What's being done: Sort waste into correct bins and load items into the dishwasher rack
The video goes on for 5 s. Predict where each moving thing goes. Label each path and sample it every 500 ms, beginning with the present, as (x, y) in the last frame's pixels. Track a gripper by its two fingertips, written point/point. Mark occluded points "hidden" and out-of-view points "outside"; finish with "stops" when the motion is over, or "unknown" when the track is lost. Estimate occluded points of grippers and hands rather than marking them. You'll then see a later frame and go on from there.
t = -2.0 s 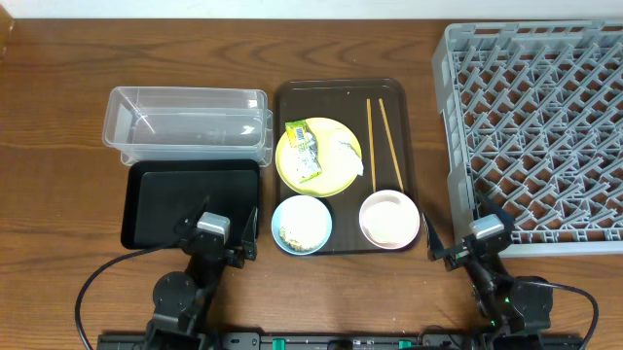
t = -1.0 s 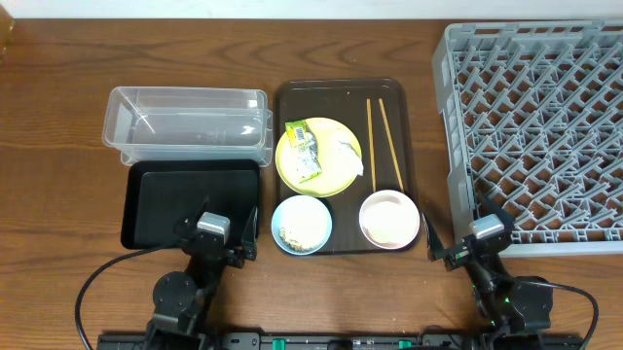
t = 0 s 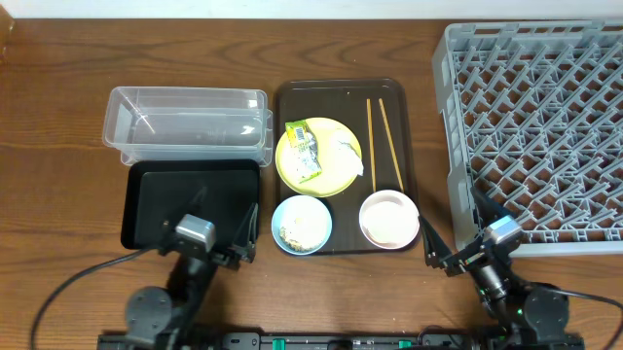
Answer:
white cup: (390, 221) (390, 221) (390, 221) (390, 221) (390, 221) (365, 186) (332, 141) (337, 150) (349, 145) (411, 138) (504, 188)
robot's left gripper: (209, 185)/(258, 204) (219, 165)/(267, 181) (281, 166)/(319, 180) (340, 213)/(368, 225) (364, 221)/(373, 225) (349, 180)/(350, 180) (310, 149)/(310, 149) (315, 158)/(315, 157) stops
robot's right gripper: (422, 216)/(470, 190) (428, 186)/(476, 166) (416, 175)/(460, 167) (443, 158)/(483, 178) (442, 163)/(482, 184) (435, 168)/(477, 179) (384, 181)/(399, 141) (345, 176)/(354, 129) (341, 172)/(343, 143) (433, 141)/(444, 133) (519, 195)/(544, 213)

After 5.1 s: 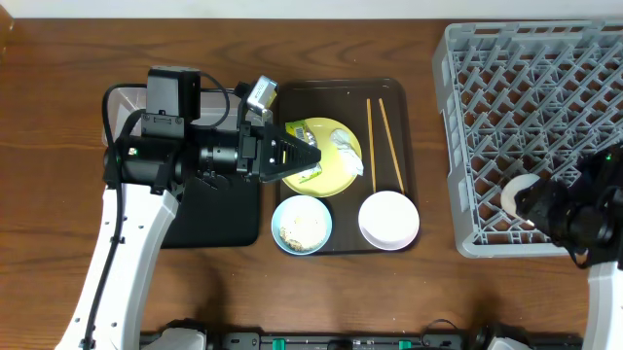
white cup: (523, 197) (501, 192) (487, 192) stops
light blue bowl: (302, 225) (302, 225) (302, 225) (302, 225) (302, 225) (302, 225) (294, 210) (258, 197) (231, 187) (225, 178) (225, 183)
rice and food scraps: (302, 227) (302, 227) (302, 227) (302, 227) (302, 227) (302, 227) (294, 212) (253, 203) (219, 207) (209, 211) (210, 210)
robot's left gripper: (316, 159)/(319, 157) (317, 159)/(321, 157) (336, 192)/(355, 194) (317, 201)/(340, 206) (317, 214)/(335, 216) (328, 223)/(335, 224) (324, 228)/(326, 228) (267, 172)/(268, 171) (225, 173)/(226, 173) (220, 165)/(220, 165) (220, 173)/(220, 173)
robot's right gripper: (521, 197)/(547, 214) (483, 184)/(516, 201) (478, 162)/(519, 181) (459, 159)/(499, 170) stops

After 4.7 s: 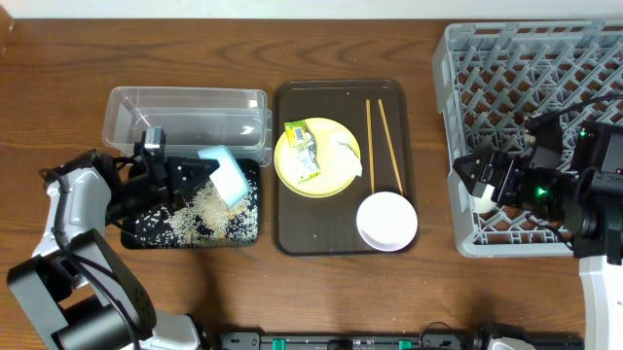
light blue bowl: (224, 176) (226, 187) (240, 200) (271, 211) (286, 214) (296, 216) (306, 218) stops
green-yellow snack wrapper: (304, 151) (304, 151) (304, 151) (304, 151) hidden hidden hidden hidden (237, 117) (239, 104) (241, 107)
robot's left gripper: (217, 165)/(217, 165) (218, 174)/(218, 174) (231, 186)/(231, 185) (293, 207)/(294, 207) (316, 216)/(331, 219) (318, 162)/(345, 171) (299, 164)/(317, 168) (314, 159)/(315, 160) (242, 113)/(249, 112) (270, 117)/(292, 116) (250, 101)/(251, 101)

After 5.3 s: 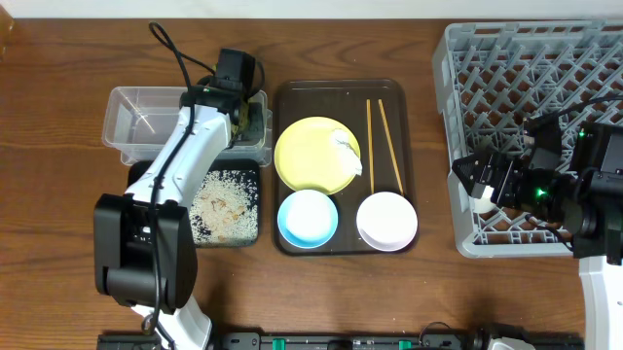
green-yellow snack wrapper: (241, 117) hidden hidden (229, 133) stops
crumpled white napkin: (347, 153) (347, 153) hidden hidden hidden hidden (198, 151) stops
robot's left gripper: (239, 128)/(240, 128) (239, 111)/(247, 111) (337, 153)/(361, 159) (339, 164)/(350, 165) (325, 161)/(326, 161) (229, 108)/(243, 106) (254, 126)/(284, 126) (318, 149)/(344, 156) (341, 176)/(366, 186) (349, 195)/(374, 204) (358, 179)/(387, 189)
robot's right gripper: (455, 164)/(495, 176) (455, 164)/(495, 176) (455, 166)/(496, 178) (454, 169)/(495, 182) (454, 170)/(495, 183) (454, 170)/(495, 183) (454, 170)/(495, 183) (453, 172)/(494, 185) stops

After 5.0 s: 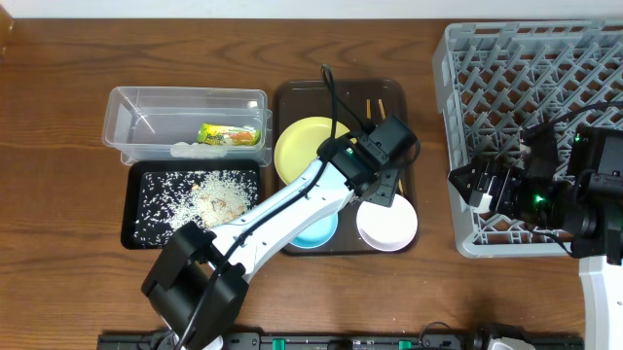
robot's left gripper: (358, 179)/(387, 189) (347, 189)/(376, 198) (301, 166)/(346, 178) (261, 169)/(314, 183) (220, 125)/(276, 139) (206, 178)/(254, 189) (205, 198)/(250, 206) stops
robot's right gripper: (452, 175)/(494, 189) (452, 176)/(493, 191) (452, 178)/(493, 192) (452, 178)/(493, 192) (452, 178)/(494, 192) (452, 178)/(494, 192) (452, 178)/(494, 192) (452, 178)/(494, 192) (452, 174)/(492, 192) (393, 171)/(430, 171) (378, 142)/(399, 141)

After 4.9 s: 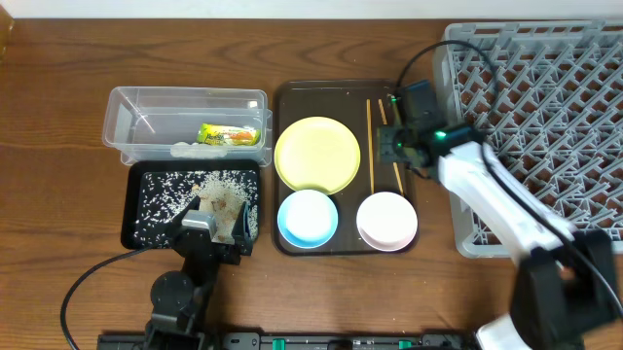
wooden chopstick: (391, 147) (391, 147) (389, 146) (446, 109) hidden hidden hidden hidden hidden hidden hidden
wooden chopstick: (370, 147) (370, 147) (370, 147) (370, 147) (370, 147) (370, 147) (373, 146) (420, 119) (481, 94) (470, 100) hidden
robot's right gripper: (380, 141)/(402, 141) (386, 154)/(400, 153) (394, 156)/(394, 156) (437, 97)/(437, 97) (475, 101)/(480, 101) (371, 126)/(395, 122) (370, 143)/(385, 143) (399, 137)/(399, 137) (495, 87)/(495, 87) (459, 99)/(487, 98) (397, 197)/(419, 194)

